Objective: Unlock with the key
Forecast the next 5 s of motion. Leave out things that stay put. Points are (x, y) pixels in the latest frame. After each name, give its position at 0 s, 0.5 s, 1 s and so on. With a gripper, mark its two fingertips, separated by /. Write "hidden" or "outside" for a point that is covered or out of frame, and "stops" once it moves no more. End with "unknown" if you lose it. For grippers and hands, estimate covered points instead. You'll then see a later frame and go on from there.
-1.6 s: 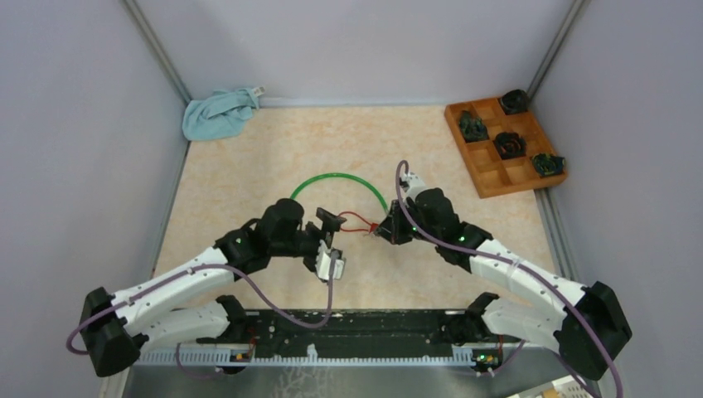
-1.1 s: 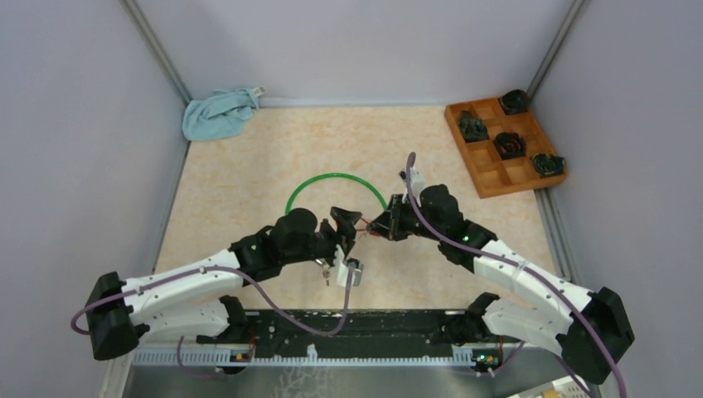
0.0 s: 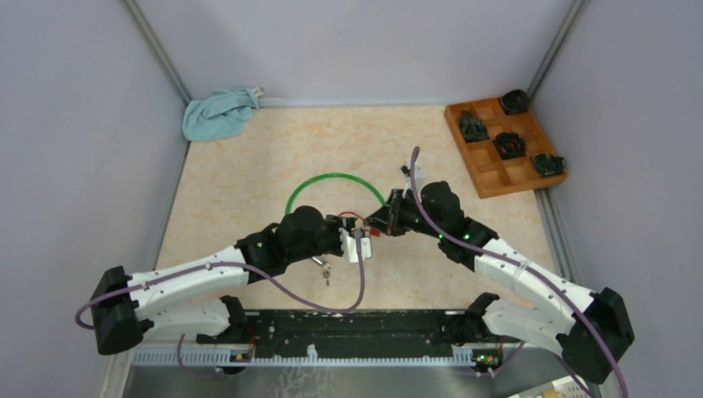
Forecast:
small silver keys on a ring: (366, 227) (360, 221) (354, 216) (350, 213) (354, 221) (355, 220) (357, 219) (360, 217) (365, 216) (370, 225) (367, 221)
robot's left gripper: (357, 219)/(359, 233) (357, 224)/(357, 225) (351, 208)/(351, 208) (348, 206)/(348, 206) (353, 210)/(353, 210) (353, 210)/(353, 210) (353, 207)/(353, 207) (354, 194)/(348, 204) (352, 205)/(344, 241) (356, 201)/(353, 222) (357, 210)/(354, 227)
robot's right gripper: (365, 220)/(365, 220) (363, 219)/(363, 219) (358, 219)/(366, 218) (363, 204)/(366, 202) (359, 209)/(358, 206) (357, 212)/(357, 210) (353, 214)/(353, 214) (361, 212)/(361, 212) (370, 214)/(370, 214) (373, 224)/(373, 223) (369, 218)/(369, 218)

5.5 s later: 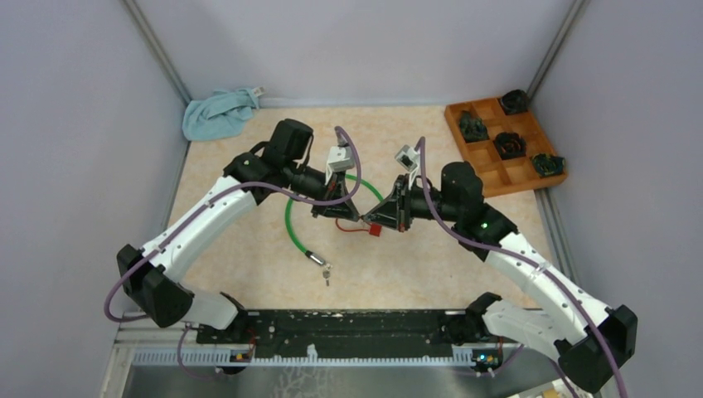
red padlock with cable loop: (360, 224) (360, 224) (360, 224) (360, 224) (360, 224) (360, 224) (360, 224) (359, 222) (351, 209) (342, 195) (344, 196)
small silver keys on a ring: (362, 220) (361, 221) (362, 221) (376, 218) (390, 216) (410, 220) (415, 224) (417, 225) (411, 220) (406, 215) (399, 216)
robot's left gripper: (359, 217)/(359, 217) (359, 219)/(359, 219) (358, 219)/(358, 219) (359, 211)/(357, 224) (351, 183)/(353, 215) (375, 218)/(367, 244) (381, 214)/(372, 238) (379, 228)/(375, 238) (375, 199)/(371, 209) (354, 182)/(351, 198) (358, 201)/(354, 216)
robot's right gripper: (363, 217)/(364, 216) (359, 215)/(361, 212) (359, 216)/(361, 213) (361, 216)/(361, 216) (392, 211)/(393, 210) (412, 214)/(412, 214) (416, 220)/(417, 220) (419, 219)/(419, 219) (419, 208)/(420, 208) (412, 203)/(412, 203) (398, 208)/(398, 208)

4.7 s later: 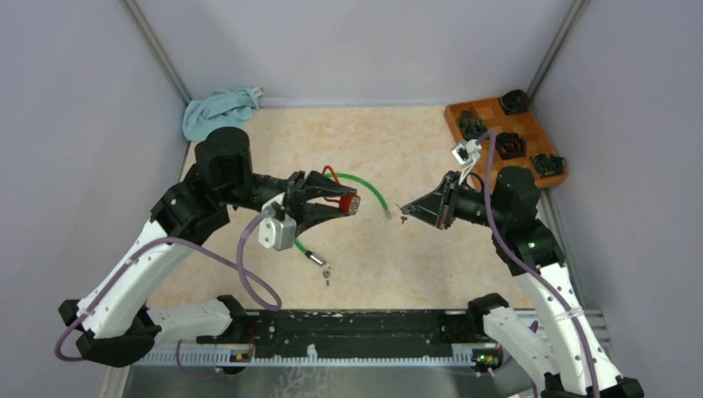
red padlock with cable loop: (342, 194) (346, 199) (341, 187) (337, 173) (334, 163) stops
small silver keys on a ring: (402, 213) (395, 219) (389, 209) (382, 199) (374, 192) (368, 188) stops
robot's left gripper: (355, 195)/(351, 210) (359, 203)/(355, 218) (358, 195)/(354, 206) (355, 174)/(352, 184) (352, 165)/(350, 176) (352, 167)/(350, 178) (353, 168)/(350, 179) (352, 169)/(350, 179) (352, 170)/(349, 180) stops
robot's right gripper: (403, 206)/(404, 206) (396, 211)/(396, 210) (389, 206)/(389, 205) (379, 188)/(379, 187) (373, 185)/(373, 185) (366, 181)/(366, 181) (363, 180)/(363, 180) stops

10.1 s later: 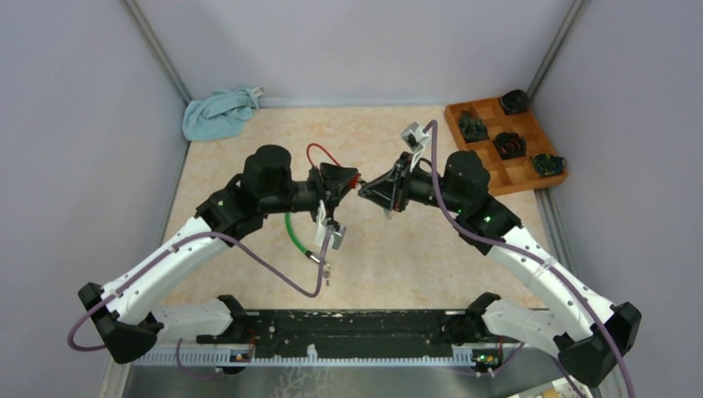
robot's left gripper: (357, 175)/(354, 185) (357, 176)/(354, 186) (358, 176)/(354, 186) (358, 176)/(354, 186) (356, 175)/(353, 185) (352, 174)/(349, 183) (354, 175)/(351, 181) (356, 169)/(354, 174) stops
robot's right gripper: (359, 189)/(362, 186) (368, 181)/(371, 177) (365, 183)/(367, 182) (366, 182)/(367, 182) (362, 182)/(362, 182) (357, 180)/(357, 180) (360, 183)/(360, 183) (364, 181)/(364, 182) (367, 185)/(368, 188) (371, 181)/(384, 168) (344, 182)/(358, 166)

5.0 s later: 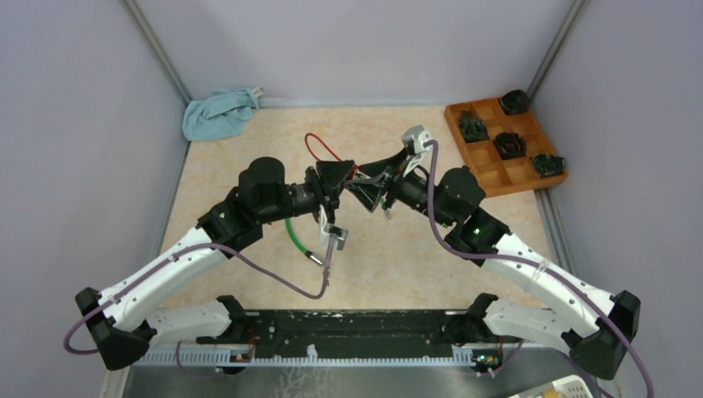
red padlock with cable loop: (334, 158) (336, 159) (337, 159) (339, 165) (344, 185) (344, 198) (347, 199) (352, 197) (354, 195) (346, 186) (346, 184)
robot's left gripper: (355, 166)/(352, 175) (356, 168)/(354, 177) (357, 169)/(355, 178) (357, 166)/(354, 182) (344, 157)/(340, 187) (343, 185)/(337, 198) (344, 193)/(344, 193) (349, 194)/(349, 194) (341, 176)/(337, 198) (348, 199)/(344, 209) (351, 191)/(350, 194)
robot's right gripper: (344, 181)/(358, 167) (348, 177)/(368, 162) (345, 177)/(357, 167) (345, 174)/(349, 172) (361, 195)/(364, 191) (355, 207)/(358, 204) (353, 207)/(355, 204) (363, 209)/(364, 205) (368, 205)/(369, 202) (363, 195)/(365, 191) (363, 193)/(364, 190)

